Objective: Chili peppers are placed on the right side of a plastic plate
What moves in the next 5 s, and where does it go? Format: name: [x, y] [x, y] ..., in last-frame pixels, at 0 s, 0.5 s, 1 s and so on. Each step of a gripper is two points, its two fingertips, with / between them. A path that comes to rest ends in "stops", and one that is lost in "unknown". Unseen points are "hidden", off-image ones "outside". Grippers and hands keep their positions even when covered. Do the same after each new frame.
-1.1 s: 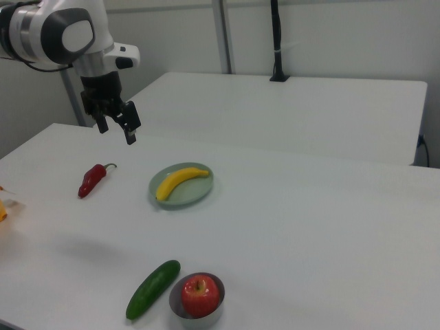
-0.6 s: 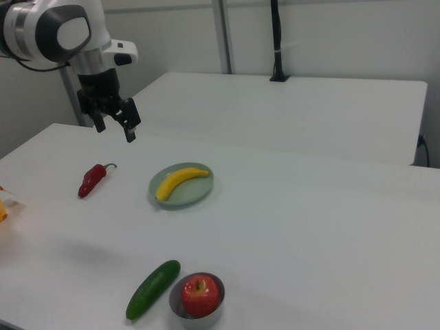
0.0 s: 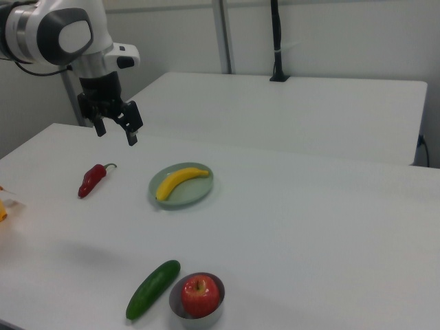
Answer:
red chili pepper: [93, 179] [93, 179] [93, 179] [93, 179] [93, 179] [93, 179] [93, 179] [94, 176] [97, 171] [104, 161] [127, 138]
gripper: [134, 144]/[105, 136] [132, 146]/[104, 138] [119, 149]/[94, 139] [105, 151]/[84, 139] [95, 159]/[75, 149] [100, 178]/[82, 171] [101, 180]/[82, 173] [101, 186]/[85, 180] [101, 185]/[93, 182] [108, 163]/[99, 159] [135, 143]/[125, 141]

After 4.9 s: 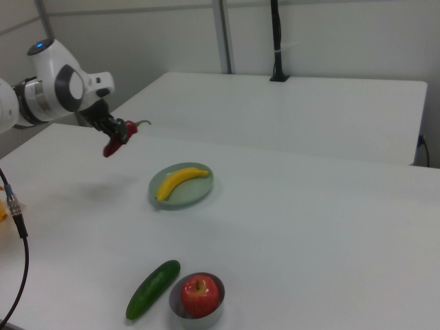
red chili pepper: [121, 137] [159, 143] [192, 150] [205, 162] [217, 174] [225, 182] [226, 185] [227, 187] stops
gripper: [128, 142]/[118, 140] [170, 147]/[160, 146] [203, 155]/[192, 155] [231, 173]/[219, 174] [231, 188]/[219, 189] [233, 182]/[220, 182] [237, 178]/[212, 179] [227, 158]/[202, 159] [181, 145]/[156, 142] [137, 147]/[112, 146] [136, 134]/[110, 127]

